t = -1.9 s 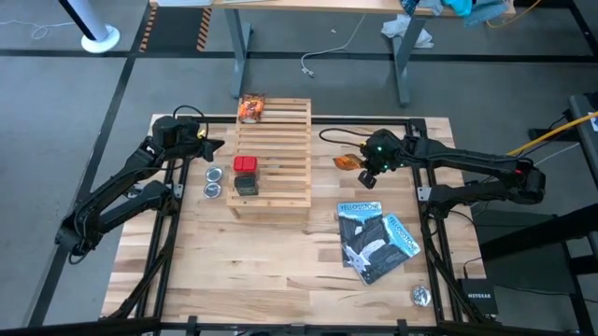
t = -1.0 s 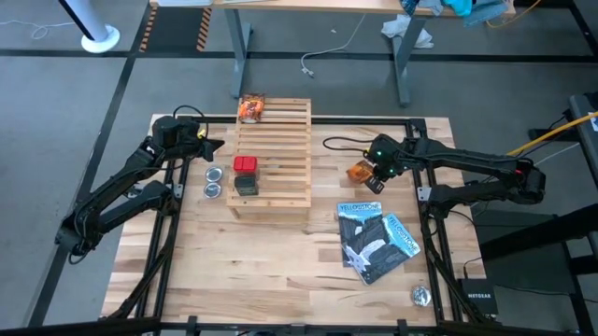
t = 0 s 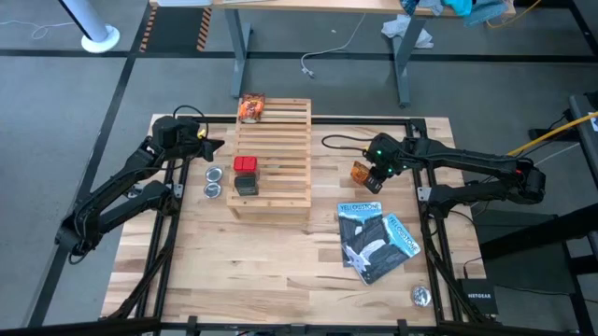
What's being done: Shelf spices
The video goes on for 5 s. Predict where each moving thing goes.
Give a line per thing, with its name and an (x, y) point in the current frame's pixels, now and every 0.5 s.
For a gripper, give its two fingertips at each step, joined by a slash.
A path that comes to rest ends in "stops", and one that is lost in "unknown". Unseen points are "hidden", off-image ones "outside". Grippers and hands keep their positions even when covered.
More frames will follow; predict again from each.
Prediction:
robot's left gripper: (225, 142)/(225, 142) (225, 142)/(225, 142) (225, 142)/(225, 142) (225, 142)/(225, 142) (225, 142)/(225, 142) (224, 142)/(224, 142) (223, 119)/(223, 119) (234, 109)/(234, 109) (238, 99)/(238, 99) (237, 104)/(237, 104) (236, 109)/(236, 109)
robot's right gripper: (369, 175)/(371, 172) (367, 167)/(370, 161) (347, 129)/(351, 123) (315, 103)/(318, 98) (290, 99)/(292, 96) (285, 95)/(288, 92) (286, 98)/(288, 96) (285, 99)/(287, 98) (283, 103)/(287, 103) (270, 102)/(273, 103) (264, 109)/(268, 111)

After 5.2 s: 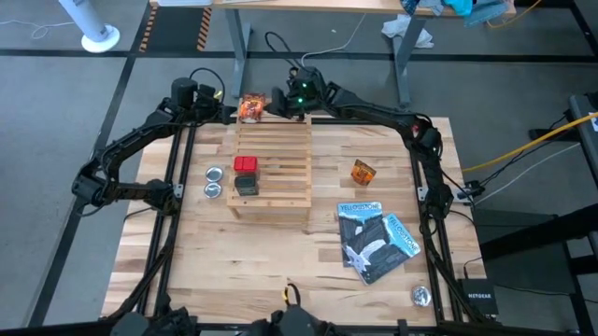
red-orange printed spice packet: (250, 108) (250, 108) (251, 106) (251, 105) (252, 105) (254, 106) (258, 109) (262, 112) stops
robot's left gripper: (236, 109)/(236, 109) (241, 113)/(241, 113) (244, 118)/(244, 118) (243, 108)/(243, 108) (237, 101)/(237, 101) (243, 107)/(243, 107) (251, 114)/(251, 114) (253, 116)/(253, 116) (251, 112)/(251, 112) stops
robot's right gripper: (264, 108)/(268, 111) (265, 106)/(269, 109) (262, 111)/(266, 114) (261, 111)/(264, 114) (261, 111)/(264, 114) (260, 112)/(264, 115) (261, 112)/(265, 115) (260, 112)/(263, 114) (264, 106)/(266, 108) (271, 105)/(272, 105) (279, 101)/(280, 102)

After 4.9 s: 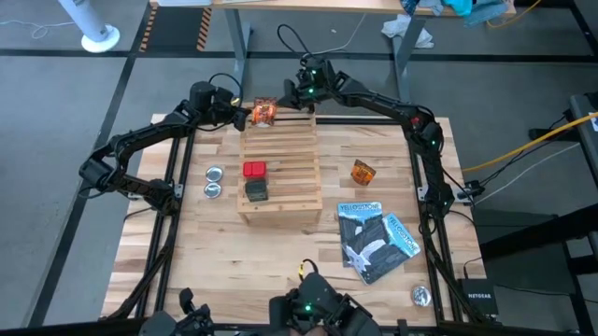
red-orange printed spice packet: (263, 112) (263, 112) (263, 112) (263, 112) (263, 112) (261, 112) (255, 111) (247, 112) stops
robot's left gripper: (251, 111)/(251, 111) (251, 111)/(251, 111) (252, 111)/(252, 111) (258, 113)/(258, 113) (261, 115)/(261, 115) (263, 120)/(263, 120) (260, 121)/(260, 121) (248, 120)/(248, 120) (244, 119)/(244, 119) stops
robot's right gripper: (278, 103)/(279, 104) (284, 94)/(285, 95) (291, 88)/(293, 89) (286, 97)/(287, 97) (285, 99)/(286, 100) (281, 104)/(283, 104) stops

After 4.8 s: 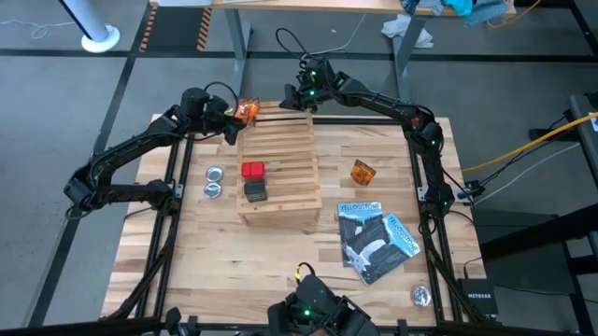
robot's left gripper: (242, 120)/(245, 124) (242, 119)/(246, 122) (232, 108)/(236, 111) (226, 110)/(231, 111) (231, 113)/(235, 114) (232, 111)/(236, 113) (234, 114)/(238, 115) stops

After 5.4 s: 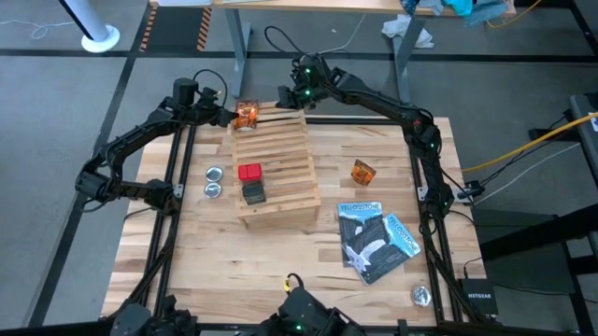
robot's left gripper: (238, 115)/(238, 115) (239, 114)/(239, 114) (240, 103)/(240, 104) (249, 110)/(249, 111) (254, 112)/(254, 113) (250, 100)/(252, 107) (230, 95)/(234, 96) (228, 97)/(232, 97) (230, 104)/(234, 104) (236, 111)/(240, 110) (240, 114)/(244, 113)

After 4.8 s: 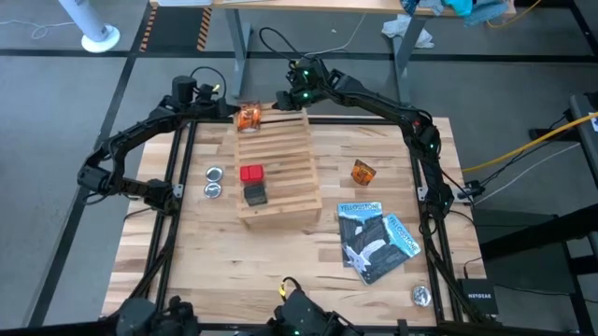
robot's left gripper: (238, 113)/(242, 112) (239, 111)/(243, 110) (239, 110)/(243, 109) (237, 101)/(240, 100) (239, 104)/(242, 103) (240, 106)/(243, 105) (247, 112)/(249, 111) (252, 114)/(254, 116) (246, 112)/(245, 117) (210, 148)/(212, 155) (217, 167)/(218, 173)
robot's right gripper: (273, 107)/(274, 107) (273, 107)/(274, 107) (273, 107)/(274, 107) (272, 106)/(273, 106) (266, 104)/(267, 104) (262, 117)/(263, 117) (261, 114)/(262, 114) (257, 111)/(258, 111) (251, 111)/(252, 111) (253, 112)/(253, 111) (258, 102)/(257, 102)

